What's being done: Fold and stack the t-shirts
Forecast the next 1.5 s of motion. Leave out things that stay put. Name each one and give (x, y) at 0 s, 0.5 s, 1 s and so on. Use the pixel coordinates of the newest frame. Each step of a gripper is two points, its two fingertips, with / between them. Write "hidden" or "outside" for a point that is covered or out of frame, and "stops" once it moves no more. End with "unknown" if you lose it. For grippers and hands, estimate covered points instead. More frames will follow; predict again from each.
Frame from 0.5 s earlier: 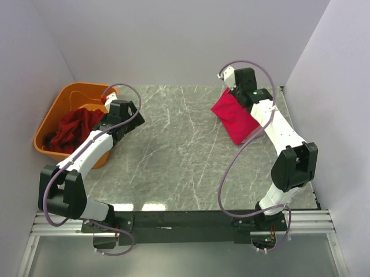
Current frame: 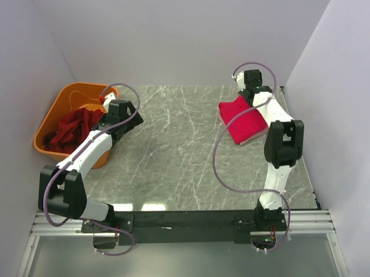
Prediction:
robot's left gripper: (123, 129)/(139, 118) (123, 129)/(139, 119) (119, 126)/(134, 115) (114, 135)/(129, 123)
robot's right gripper: (257, 101)/(257, 101) (259, 97)/(274, 91) (258, 94)/(277, 101) (234, 128)/(252, 132)

